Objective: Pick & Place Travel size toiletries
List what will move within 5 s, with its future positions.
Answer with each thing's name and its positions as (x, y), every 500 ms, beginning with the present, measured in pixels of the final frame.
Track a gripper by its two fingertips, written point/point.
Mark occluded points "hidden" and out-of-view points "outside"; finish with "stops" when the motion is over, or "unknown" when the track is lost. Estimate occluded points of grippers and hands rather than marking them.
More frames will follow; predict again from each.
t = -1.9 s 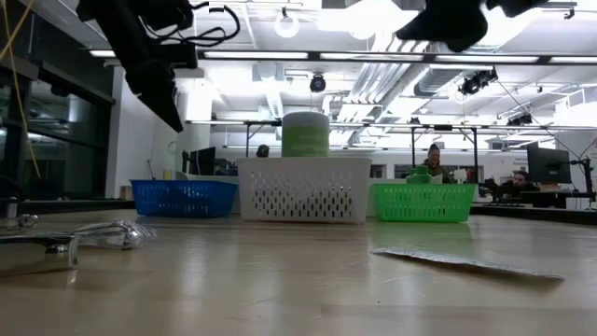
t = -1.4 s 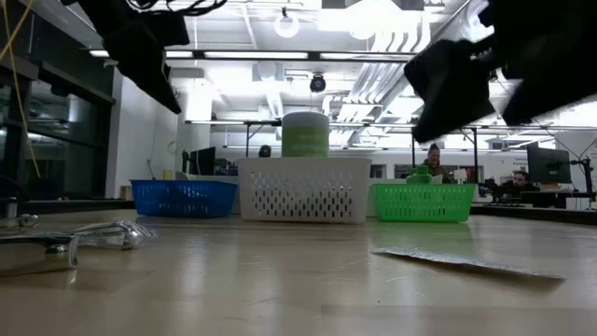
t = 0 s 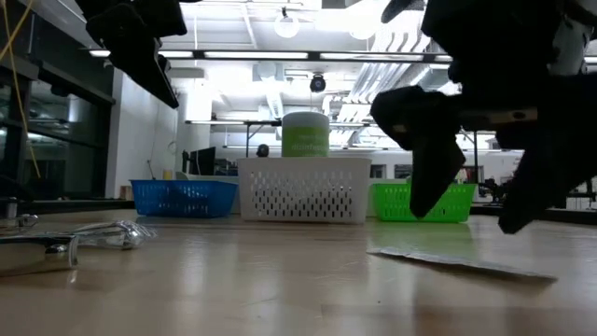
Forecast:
wrapped bandage: (459, 263) (459, 263) (470, 265) (482, 266) (479, 267) (450, 242) (391, 178) (332, 113) (298, 79) (283, 65) (277, 58)
robot's left gripper: (174, 106)/(170, 101) (174, 106)/(170, 101) (172, 107)/(167, 103) (172, 107)/(167, 102) (172, 107)/(167, 103) (173, 106)/(169, 101) (204, 106)/(193, 101) (239, 80)/(220, 83) (261, 77)/(243, 91) (267, 70)/(251, 87) (274, 51)/(261, 67)
robot's right gripper: (504, 229)/(423, 215) (537, 232)/(437, 217) (532, 280)/(453, 265) (511, 290)/(485, 282) outside/(492, 323) (486, 301)/(485, 301) (375, 136)/(375, 136) (311, 100)/(311, 100) (294, 73)/(294, 73) (282, 54)/(282, 54) (277, 51)/(277, 51)

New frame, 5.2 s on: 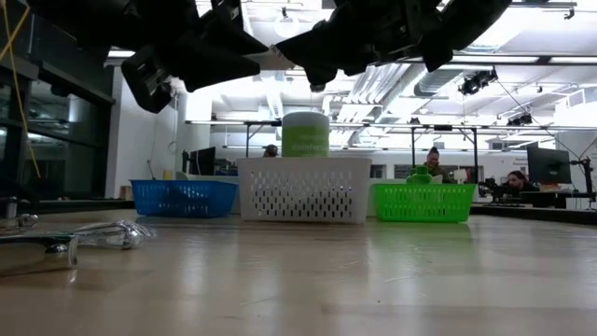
wrapped bandage: (277, 58) (276, 60) (262, 95) (229, 137) hidden hidden hidden hidden hidden hidden hidden
robot's left gripper: (271, 56)/(260, 68) (267, 60)/(266, 60) (266, 87)/(266, 87) (208, 139)/(208, 139) (189, 157)/(188, 159) (159, 153)/(160, 150) (87, 149)/(83, 142) (9, 178)/outside outside outside outside
robot's right gripper: (277, 50)/(276, 50) (276, 52)/(276, 52) (275, 50)/(271, 57) (297, 15)/(294, 25) (304, 35)/(301, 44) (312, 50)/(309, 63) (320, 60)/(316, 73) (324, 64)/(319, 75) (327, 68)/(321, 79) stops

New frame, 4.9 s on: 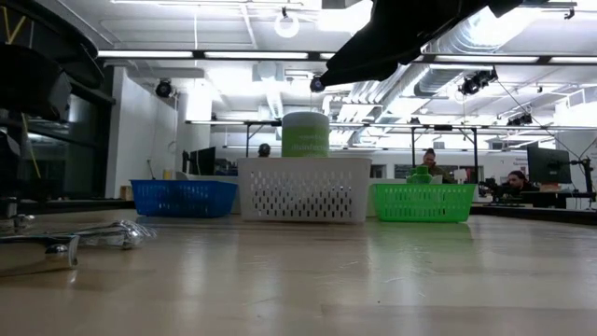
small silver nail clipper: (7, 222) (4, 222) (1, 221) hidden hidden (200, 168) (240, 139) (280, 110) (296, 97) (304, 99) (349, 109)
robot's left gripper: outside outside outside outside (115, 200)/(110, 203) (197, 183)/(193, 185) (279, 130)/(278, 131) (292, 115)/(291, 115) (298, 105)/(297, 105) (298, 105)/(296, 104) (281, 120)/(280, 122)
robot's right gripper: (329, 68)/(323, 82) (330, 69)/(323, 82) (337, 79)/(330, 92) (339, 78)/(332, 93) (341, 145)/(336, 152) (366, 200)/(360, 197) (326, 148)/(325, 149) (304, 84)/(307, 92) (303, 77)/(304, 82) (303, 78)/(303, 80) (355, 97)/(357, 98)

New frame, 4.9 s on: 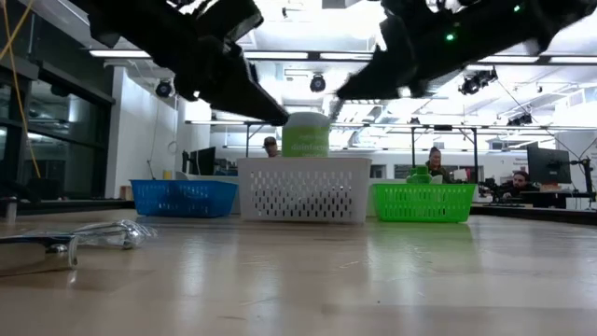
small silver nail clipper: (340, 101) (388, 142) hidden hidden hidden hidden hidden hidden hidden hidden hidden
silver nail clipper: (108, 234) (108, 234) (108, 234) (108, 234) (108, 234) (108, 234) (123, 221) (196, 157) (269, 93) (317, 47) (323, 31)
robot's left gripper: (287, 119)/(286, 123) (267, 113)/(266, 112) (262, 118)/(261, 118) (213, 147)/(206, 143) (130, 149)/(93, 140) (141, 198)/(83, 193) (137, 247)/(91, 255) (136, 242)/(124, 245) (296, 102)/(293, 103) (336, 33)/(336, 31) (340, 12)/(339, 10)
robot's right gripper: (334, 94)/(337, 96) (401, 138)/(405, 138) (404, 161)/(416, 164) (390, 141)/(400, 146) (393, 129)/(400, 135) (397, 120)/(404, 130) (396, 118)/(403, 129) (396, 120)/(403, 132) (375, 118)/(375, 127) (324, 81)/(329, 89) (293, 36)/(298, 52)

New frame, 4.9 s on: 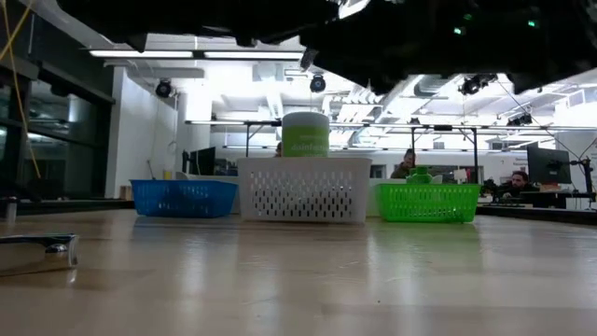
silver nail clipper: (323, 32) (323, 28) (323, 37) (329, 66) (362, 105) (411, 133) (435, 147) hidden hidden hidden hidden
robot's left gripper: (340, 15)/(339, 13) (340, 9)/(339, 6) (339, 23)/(339, 19) (327, 39)/(332, 33) (291, 43)/(296, 40) (235, 96)/(239, 95) (210, 109)/(212, 107) (186, 122)/(186, 112) (128, 147)/(139, 126) (11, 180)/(27, 159) outside
robot's right gripper: (301, 40)/(305, 56) (289, 51)/(292, 59) (290, 57)/(292, 64) (296, 98)/(300, 104) (341, 136)/(346, 138) (422, 158)/(425, 156) (445, 183)/(447, 178) (442, 184)/(448, 175) (432, 132)/(437, 134) (443, 100)/(443, 109) (454, 95)/(451, 104)

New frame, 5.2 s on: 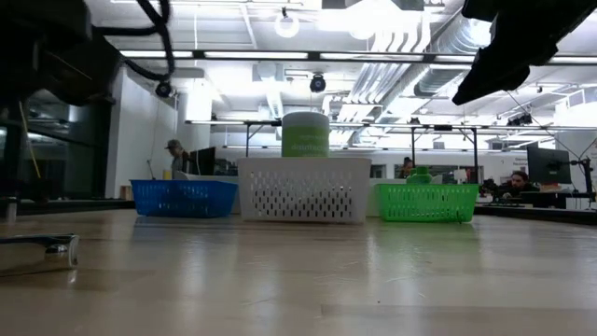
silver nail clipper: hidden hidden hidden (65, 197) (262, 110) (348, 67) (375, 49) (384, 49) (396, 70) (421, 107) (427, 149)
robot's left gripper: outside outside outside outside (261, 118)/(264, 119) (340, 103)/(344, 102) (372, 74)/(377, 72) (377, 67)/(386, 62) (349, 82)/(366, 76) (265, 89)/(279, 84) (216, 102)/(228, 95)
robot's right gripper: (461, 93)/(456, 102) (472, 91)/(464, 100) (480, 89)/(470, 99) (479, 79)/(465, 92) (419, 54)/(400, 68) (395, 46)/(378, 65) outside/(380, 22) (391, 3)/(385, 10) (380, 53)/(380, 56) (419, 102)/(422, 103) (420, 149)/(424, 150)

